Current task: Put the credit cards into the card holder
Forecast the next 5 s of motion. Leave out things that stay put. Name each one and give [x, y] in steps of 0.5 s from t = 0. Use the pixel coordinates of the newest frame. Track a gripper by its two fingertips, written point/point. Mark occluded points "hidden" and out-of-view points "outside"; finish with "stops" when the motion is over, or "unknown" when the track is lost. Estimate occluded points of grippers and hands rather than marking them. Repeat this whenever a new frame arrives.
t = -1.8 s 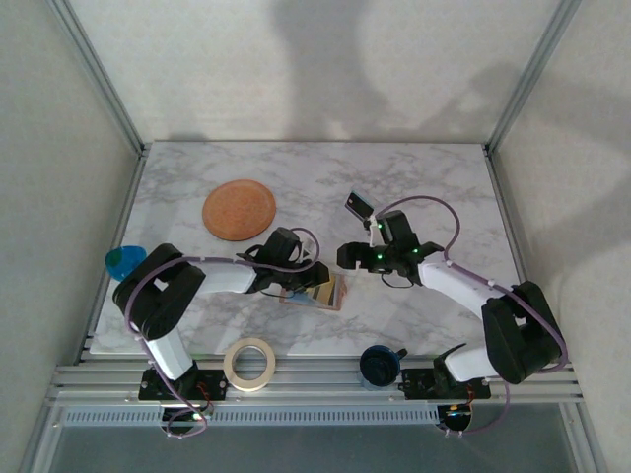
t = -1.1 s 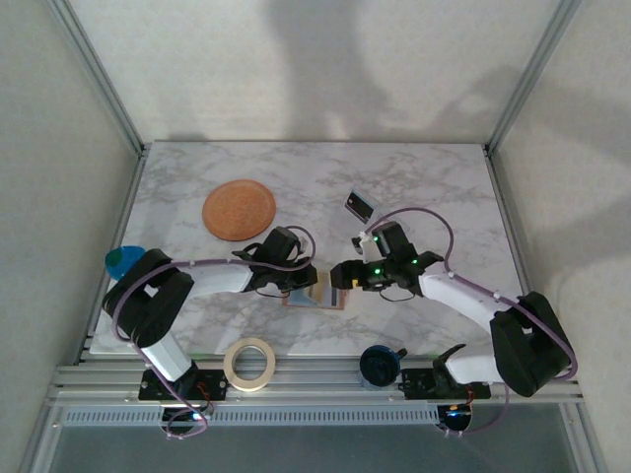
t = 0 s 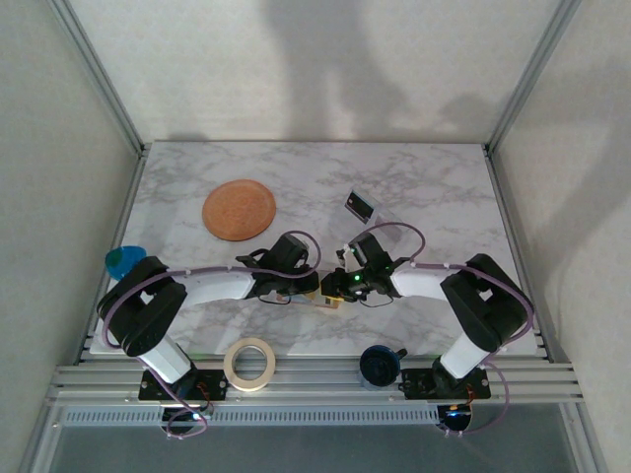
gold card with black stripe: [319, 288] [319, 287] [319, 287] [327, 285] [329, 284] stops
robot's left gripper: [310, 283]/[316, 282] [312, 280]/[316, 279] [315, 279]/[320, 278] [321, 279]/[324, 279] [327, 281]/[335, 280] [327, 283]/[335, 282] [327, 286]/[337, 285] [330, 283]/[342, 282] [288, 246]/[301, 242] [252, 257]/[266, 250] [253, 260]/[267, 254]
robot's right gripper: [321, 293]/[327, 295] [321, 290]/[326, 292] [322, 288]/[326, 290] [329, 279]/[336, 282] [343, 276]/[356, 280] [341, 285]/[359, 287] [359, 277]/[377, 280] [365, 274]/[382, 278] [366, 232]/[386, 235] [370, 221]/[393, 222] [382, 224]/[403, 221]

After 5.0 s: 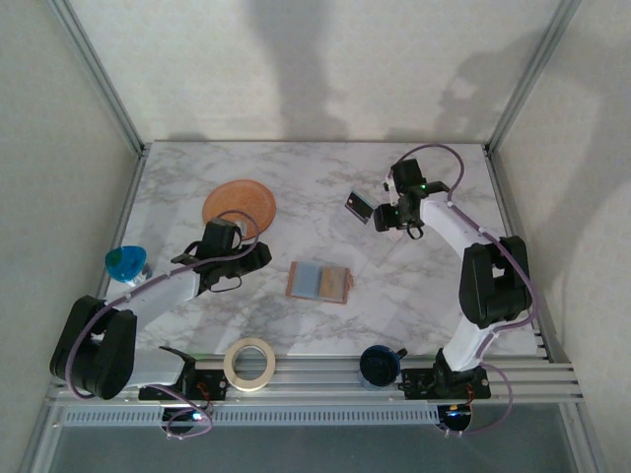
pale pink patterned card: [388, 227] [379, 232] [376, 232] hidden hidden hidden hidden hidden hidden hidden hidden
robot's left gripper: [253, 260]/[267, 254] [253, 262]/[267, 256] [255, 263]/[269, 257] [257, 263]/[271, 257] [259, 266]/[273, 260] [260, 267]/[275, 262] [259, 268]/[274, 263] stops
robot's right gripper: [382, 224]/[403, 221] [369, 234]/[387, 232] [367, 236]/[388, 231] [376, 231]/[396, 221] [382, 226]/[397, 218] [385, 223]/[393, 219] [386, 228]/[393, 223] [385, 227]/[392, 223] [391, 224]/[397, 220] [393, 224]/[400, 218] [392, 227]/[403, 217]

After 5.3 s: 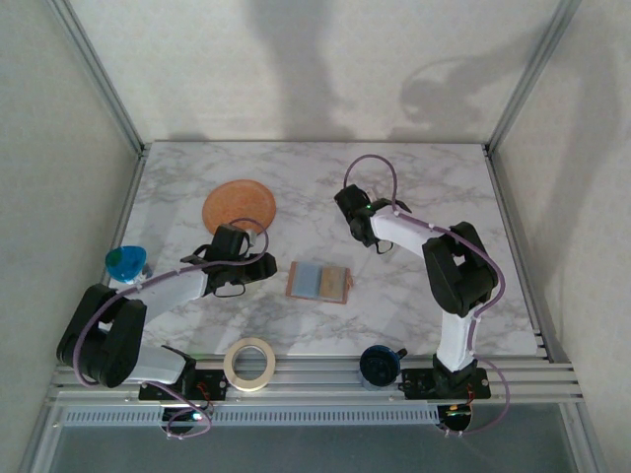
pale pink patterned card: hidden hidden hidden hidden hidden hidden hidden hidden [381, 211] [360, 222] [341, 235]
clear plastic card stand: [377, 214] [378, 214] [378, 214] [378, 214] [382, 218] [386, 223] [388, 226] [388, 227] [386, 221] [384, 216] [384, 216]
robot's left gripper: [258, 271]/[273, 266] [259, 271]/[274, 267] [259, 271]/[274, 267] [259, 271]/[274, 267] [259, 271]/[274, 267] [259, 271]/[274, 267] [259, 270]/[274, 266] [263, 265]/[278, 261] [282, 250]/[295, 247] [322, 236]/[328, 238] [330, 238]/[333, 240]
robot's right gripper: [395, 223]/[405, 212] [398, 218]/[407, 210] [401, 217]/[405, 212] [401, 217]/[403, 216] [398, 222]/[398, 222] [397, 222]/[398, 222] [395, 224]/[397, 222] [395, 225]/[395, 225] [394, 218]/[394, 218] [362, 227]/[362, 227] [345, 240]/[345, 240]

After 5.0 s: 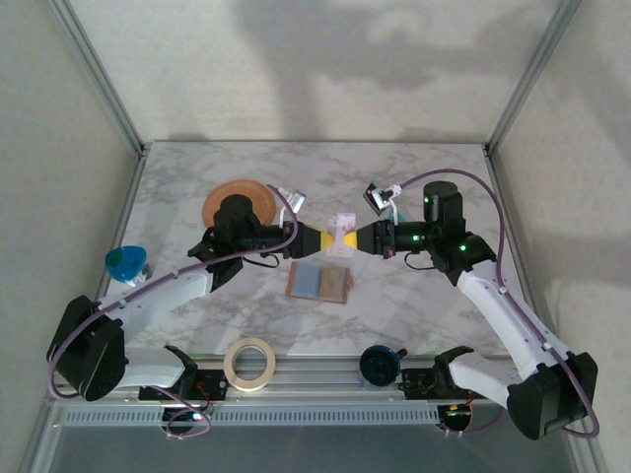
pale pink patterned card: [341, 235] [337, 241] [320, 247] [312, 269] [310, 282] [313, 281] [314, 281] [315, 281] stops
robot's left gripper: [330, 238]/[333, 240] [330, 249]/[330, 249] [314, 256]/[314, 256] [304, 288]/[304, 288] [309, 285]/[309, 285] [311, 286]/[311, 286] [312, 281]/[312, 281] [315, 287]/[315, 287] [314, 287]/[314, 287] [314, 287]/[314, 287] [318, 285]/[318, 285]
robot's right gripper: [345, 240]/[345, 240] [341, 247]/[341, 247] [340, 257]/[350, 256] [342, 287]/[359, 284] [345, 281]/[361, 279] [345, 285]/[360, 284] [347, 286]/[361, 286] [345, 287]/[357, 288] stops

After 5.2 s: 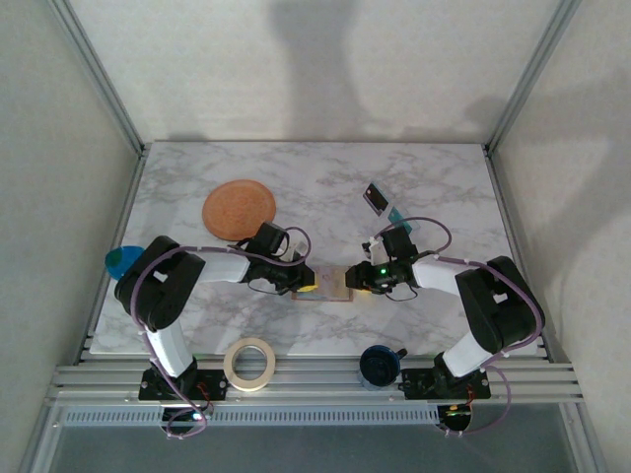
brown card holder with clear sleeves: [322, 283] [322, 283] [323, 284] [321, 284] [318, 284] [320, 284] [322, 283] [325, 283] [327, 283] [332, 285] [336, 284]
robot's left gripper: [317, 286]/[317, 286] [320, 285]/[320, 285] [324, 285]/[324, 285] [311, 282]/[320, 279] [286, 275]/[295, 272] [280, 283]/[289, 280] [283, 283]/[292, 280] [286, 284]/[295, 281] [286, 284]/[296, 281] [289, 285]/[298, 282] [298, 282]/[308, 280]
robot's right gripper: [344, 284]/[353, 287] [343, 284]/[353, 287] [343, 284]/[353, 287] [341, 278]/[362, 278] [320, 283]/[353, 275] [314, 279]/[346, 271] [327, 283]/[358, 274] [322, 281]/[354, 271] [327, 286]/[359, 277] [336, 287]/[369, 278] [337, 286]/[361, 280]

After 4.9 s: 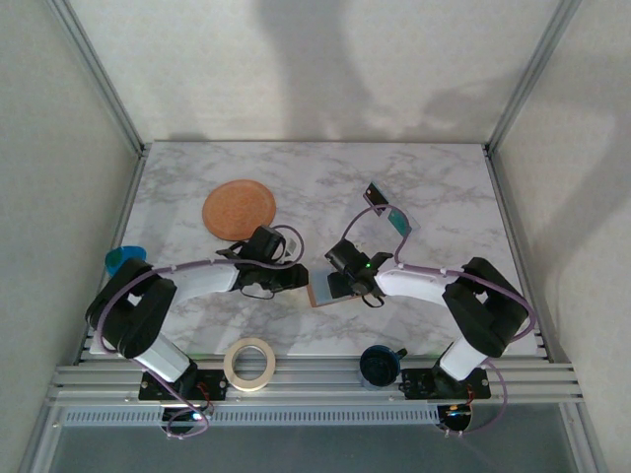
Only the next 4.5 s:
brown card holder with clear sleeves: [337, 284] [333, 285] [330, 287] [327, 288] [327, 288] [327, 288] [322, 289] [315, 287] [307, 285] [301, 283]
robot's left gripper: [297, 283]/[307, 281] [296, 282]/[306, 280] [296, 282]/[306, 280] [297, 283]/[307, 281] [297, 284]/[308, 282] [298, 285]/[309, 283] [295, 288]/[307, 285] [291, 282]/[303, 279] [306, 266]/[319, 263] [275, 251]/[289, 247]
robot's right gripper: [338, 286]/[364, 280] [331, 289]/[352, 284] [332, 288]/[360, 279] [336, 292]/[359, 284] [334, 292]/[358, 285] [337, 282]/[358, 276] [340, 280]/[347, 278] [334, 291]/[341, 290] [331, 292]/[338, 291] [328, 288]/[335, 288]

